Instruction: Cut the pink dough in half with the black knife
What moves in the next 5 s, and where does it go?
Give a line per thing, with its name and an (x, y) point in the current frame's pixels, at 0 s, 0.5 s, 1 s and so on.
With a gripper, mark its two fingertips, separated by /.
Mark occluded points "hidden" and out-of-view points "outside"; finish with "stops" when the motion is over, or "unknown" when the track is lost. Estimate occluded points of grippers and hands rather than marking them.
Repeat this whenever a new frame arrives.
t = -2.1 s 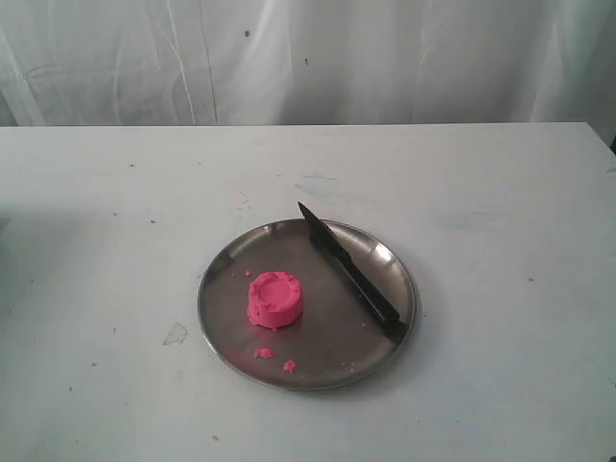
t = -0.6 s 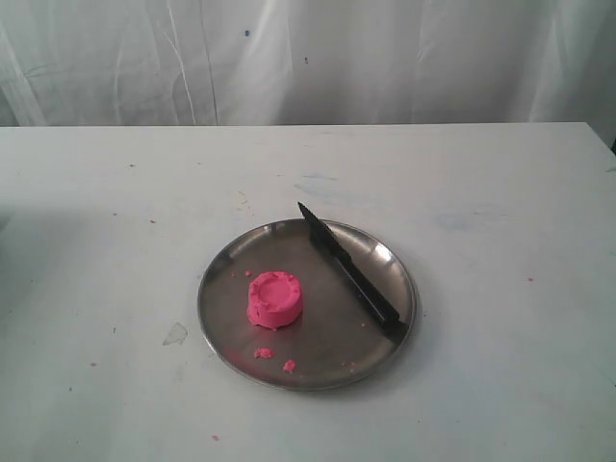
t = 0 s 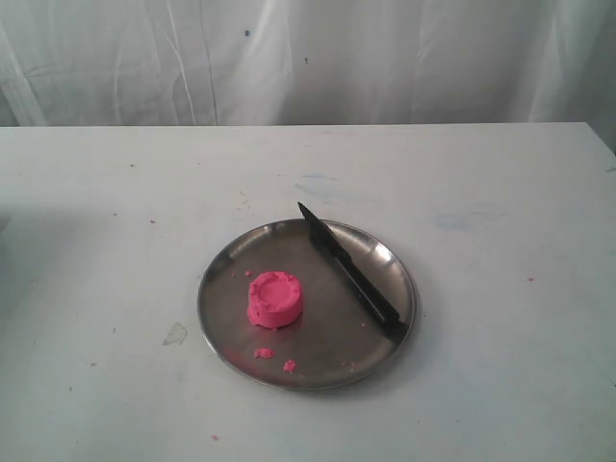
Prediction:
black knife: (348, 263) (348, 263) (348, 263) (348, 263) (348, 263) (348, 263) (348, 263) (348, 263) (350, 256) (367, 270) (384, 311)
robot's right gripper: outside outside outside outside (564, 151)/(564, 151) (384, 251)/(384, 251) (347, 280)/(374, 263) (351, 306)/(378, 289) (363, 309)/(380, 298) (394, 304)/(413, 293) (410, 351)/(426, 336)

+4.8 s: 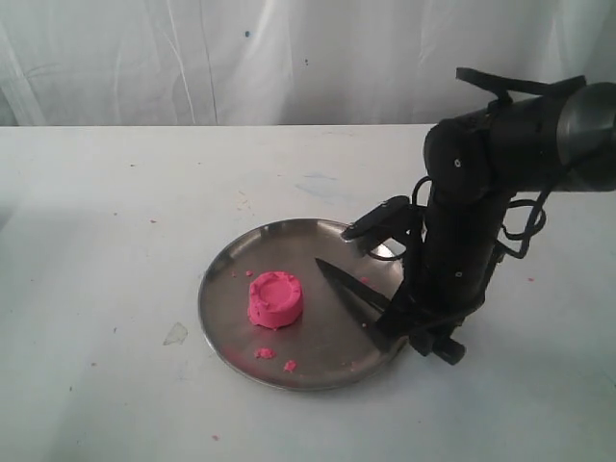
black knife: (388, 308) (379, 317) (379, 317) (379, 317) (379, 317) (379, 317) (390, 301) (414, 266) (417, 228) (405, 188) (397, 171)
pink dough: (275, 299) (275, 299) (275, 299) (275, 299) (275, 299) (275, 299) (270, 305) (259, 316) (255, 320) stops
robot's left gripper: outside outside outside outside outside outside outside outside outside (33, 153)/(37, 154) (103, 209)/(107, 211)
robot's right gripper: (416, 353)/(433, 339) (412, 367)/(429, 350) (384, 340)/(416, 316) (410, 369)/(427, 322) (428, 386)/(439, 340) (430, 376)/(438, 332) (435, 362)/(438, 343) (440, 338)/(444, 320) (463, 280)/(479, 270) (416, 275)/(432, 267) (418, 251)/(433, 243)

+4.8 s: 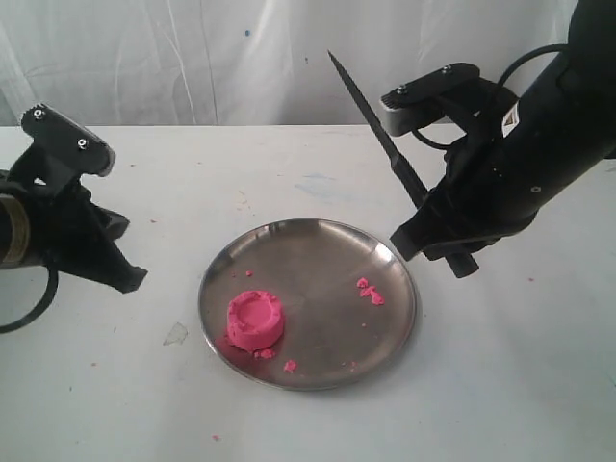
black knife: (398, 164) (395, 183) (391, 202) (389, 214) (389, 214) (389, 214) (389, 214) (347, 259) (334, 303) (323, 297) (319, 285)
pink dough: (255, 320) (255, 320) (255, 320) (260, 317) (271, 308) (277, 306) stops
robot's left gripper: (127, 226)/(130, 228) (114, 306)/(117, 309) (188, 329)/(190, 332) (217, 335)/(219, 337) (236, 314)/(238, 316) (245, 285)/(247, 288) (234, 226)/(237, 228) (237, 263)/(239, 265) (239, 284)/(241, 287) (247, 270)/(249, 272) (247, 270)/(249, 272)
robot's right gripper: (421, 255)/(436, 246) (410, 271)/(425, 262) (413, 294)/(428, 285) (412, 293)/(427, 285) (412, 293)/(427, 285) (412, 293)/(427, 285) (412, 294)/(426, 285) (396, 338)/(407, 325) (379, 372)/(389, 359) (363, 371)/(374, 359) (357, 353)/(368, 341)

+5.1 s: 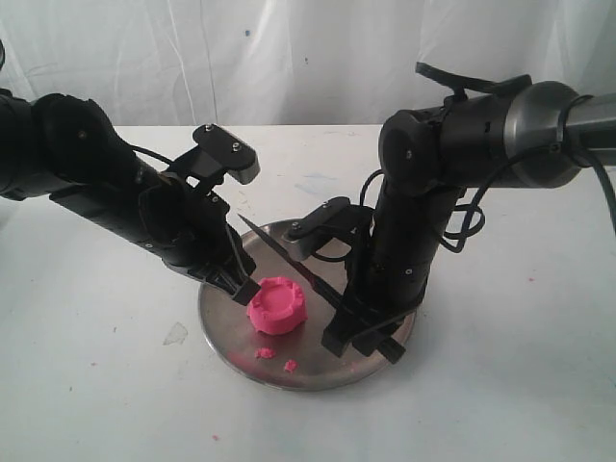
black knife: (319, 285) (319, 286) (319, 289) (317, 301) (314, 320) (314, 320) (314, 320) (316, 314) (333, 268) (370, 262) (363, 271)
robot's left gripper: (247, 270)/(249, 272) (247, 270)/(249, 272) (247, 270)/(249, 272) (246, 271)/(249, 273) (246, 272)/(249, 274) (235, 276)/(237, 279) (214, 267)/(216, 269) (213, 266)/(215, 269) (213, 266)/(215, 268) (210, 273)/(212, 276) (213, 272)/(215, 275)
robot's right gripper: (357, 353)/(368, 341) (357, 354)/(368, 342) (355, 353)/(365, 342) (356, 358)/(368, 345) (358, 356)/(366, 348) (326, 363)/(344, 344) (324, 361)/(340, 337) (329, 361)/(345, 338) (347, 312)/(360, 296) (372, 310)/(386, 305) (360, 309)/(372, 311)

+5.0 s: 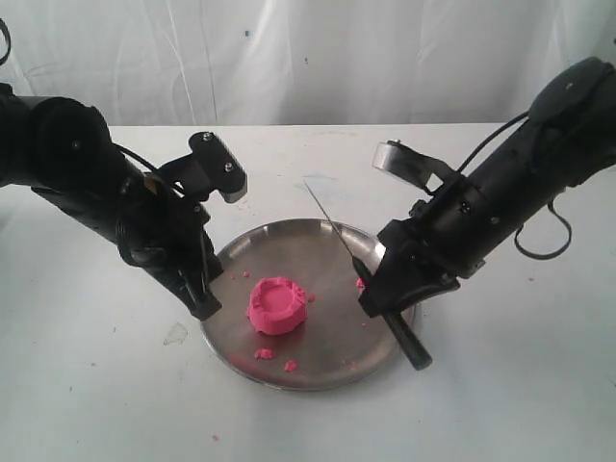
black knife: (363, 271) (368, 302) (373, 333) (376, 336) (376, 340) stops
robot's left gripper: (213, 272)/(215, 275) (221, 242)/(224, 245) (224, 241)/(226, 243) (225, 242)/(228, 244) (225, 242)/(228, 244) (225, 242)/(228, 244) (220, 258)/(223, 260) (204, 277)/(206, 280) stops
robot's right gripper: (360, 309)/(372, 311) (356, 334)/(369, 336) (385, 379)/(398, 368) (389, 381)/(402, 369) (385, 377)/(403, 362) (389, 337)/(409, 323) (386, 372)/(398, 355) (401, 395)/(411, 376) (423, 422)/(442, 389) (425, 400)/(438, 364) (413, 396)/(425, 361)

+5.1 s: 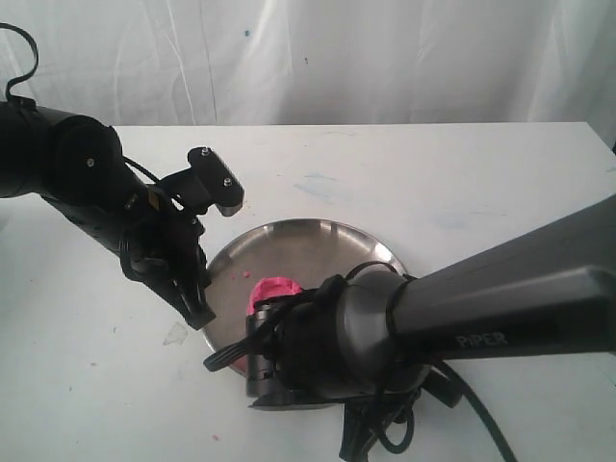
black knife: (379, 340) (385, 327) (397, 275) (433, 224) (371, 237) (332, 263) (328, 291) (330, 301) (333, 307) stops
robot's left gripper: (201, 281)/(203, 284) (201, 282)/(203, 285) (202, 280)/(204, 282) (202, 280)/(204, 282) (216, 245)/(219, 248) (233, 178)/(236, 181) (224, 192)/(226, 195) (248, 226)/(251, 228) (258, 267)/(261, 269) stops
robot's right gripper: (414, 394)/(425, 359) (421, 367)/(429, 347) (430, 306)/(440, 290) (444, 249)/(459, 235) (399, 261)/(411, 253) (359, 288)/(369, 279) (367, 310)/(375, 299) (366, 329)/(374, 317) stops

